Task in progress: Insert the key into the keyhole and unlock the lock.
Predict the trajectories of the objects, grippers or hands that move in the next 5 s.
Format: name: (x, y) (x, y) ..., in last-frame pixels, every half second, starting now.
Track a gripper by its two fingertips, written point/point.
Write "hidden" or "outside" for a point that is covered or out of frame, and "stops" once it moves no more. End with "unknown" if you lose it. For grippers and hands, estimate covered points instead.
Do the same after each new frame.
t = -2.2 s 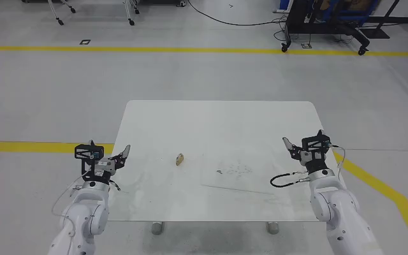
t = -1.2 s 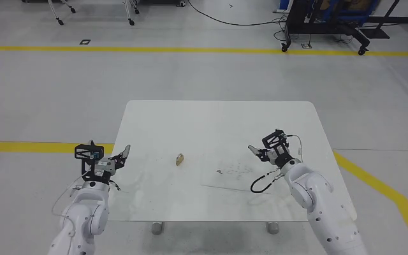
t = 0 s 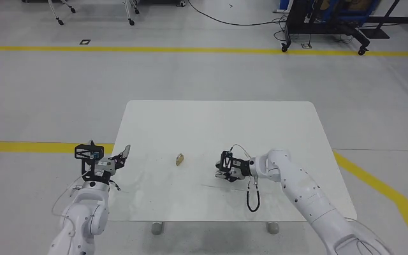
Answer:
small metal key: (219, 171) (220, 165) (222, 157) (224, 150) (225, 143) (224, 137) (214, 138) (203, 141) (201, 142) stops
robot's left gripper: (91, 142)/(132, 147) (91, 142)/(132, 147) (91, 142)/(132, 147) (91, 142)/(132, 147) (127, 136)/(156, 143) (174, 137)/(178, 128) (184, 140)/(187, 135) (199, 144)/(201, 143) (200, 143)/(201, 142) (199, 141)/(199, 141) (194, 138)/(194, 138)
robot's right gripper: (216, 178)/(217, 167) (217, 162)/(217, 162) (218, 161)/(218, 161) (232, 141)/(232, 141) (229, 140)/(229, 140) (227, 129)/(227, 129) (216, 132)/(216, 132) (206, 135)/(206, 135) (203, 136)/(203, 136) (203, 136)/(203, 136) (201, 144)/(200, 144)

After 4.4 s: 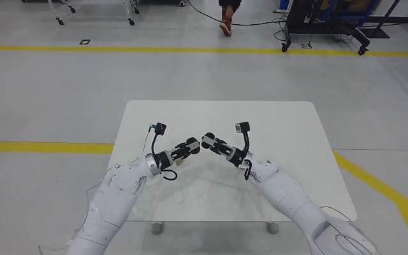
small metal key: (201, 142) (200, 143) (204, 140) (222, 127) (222, 127) (222, 127) (222, 127) (222, 127) (222, 127) (217, 126) (220, 122)
brass padlock: (180, 159) (180, 159) (180, 159) (180, 159) (180, 159) (180, 159) (181, 160) (183, 159) (184, 149) (187, 147) (190, 145)
robot's left gripper: (200, 143)/(200, 142) (193, 137)/(194, 137) (195, 139)/(195, 139) (180, 137)/(190, 140) (167, 147)/(192, 165) (172, 152)/(190, 166) (178, 154)/(189, 160) (181, 156)/(181, 156) (183, 143)/(183, 143) (186, 144)/(186, 144) (195, 138)/(195, 138)
robot's right gripper: (202, 137)/(202, 137) (200, 143)/(200, 143) (203, 143)/(203, 143) (226, 129)/(226, 129) (226, 129)/(226, 129) (226, 129)/(226, 129) (226, 129)/(226, 129) (226, 129)/(226, 129) (226, 129)/(226, 129) (224, 129)/(224, 129) (225, 122)/(225, 122)

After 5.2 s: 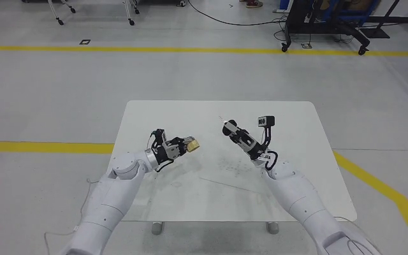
small metal key: (222, 119) (221, 148) (217, 155) (213, 159) (211, 158) (211, 156) (212, 155) stops
brass padlock: (192, 144) (203, 153) (201, 150) (201, 149) (204, 149) stops
robot's left gripper: (194, 139)/(194, 139) (205, 148)/(205, 148) (203, 145)/(203, 145) (202, 143)/(202, 142) (206, 144)/(206, 144) (207, 144)/(207, 144) (207, 144)/(207, 144) (207, 144)/(207, 144) (208, 145)/(208, 145) (212, 148)/(212, 147) (208, 143)/(208, 143)
robot's right gripper: (225, 122)/(225, 122) (224, 149)/(224, 149) (229, 159)/(229, 159) (216, 159)/(216, 159) (212, 159)/(212, 159) (214, 157)/(214, 157) (217, 154)/(217, 154) (216, 154)/(217, 154) (212, 156)/(212, 156) (214, 155)/(214, 155) (210, 150)/(221, 162)

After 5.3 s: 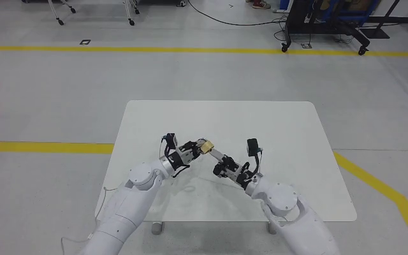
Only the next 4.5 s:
small metal key: (209, 150) (208, 151) (207, 151) (208, 152) (210, 152) (212, 149) (213, 147) (222, 160) (227, 173) (225, 170)
brass padlock: (205, 145) (203, 146) (203, 145) (203, 146) (206, 147) (206, 145) (206, 141) (216, 153) (223, 166) (220, 163)
robot's left gripper: (207, 140)/(207, 140) (205, 139)/(205, 139) (205, 139)/(204, 139) (206, 140)/(206, 140) (208, 141)/(208, 141) (209, 141)/(209, 141) (204, 138)/(204, 138) (218, 152)/(218, 152) (224, 164)/(224, 164) (215, 164)/(228, 157)
robot's right gripper: (211, 149)/(216, 166) (208, 150)/(202, 165) (210, 148)/(206, 158) (208, 152)/(208, 153) (211, 151)/(211, 151) (214, 148)/(214, 149) (224, 137)/(212, 163) (272, 128)/(252, 152) stops

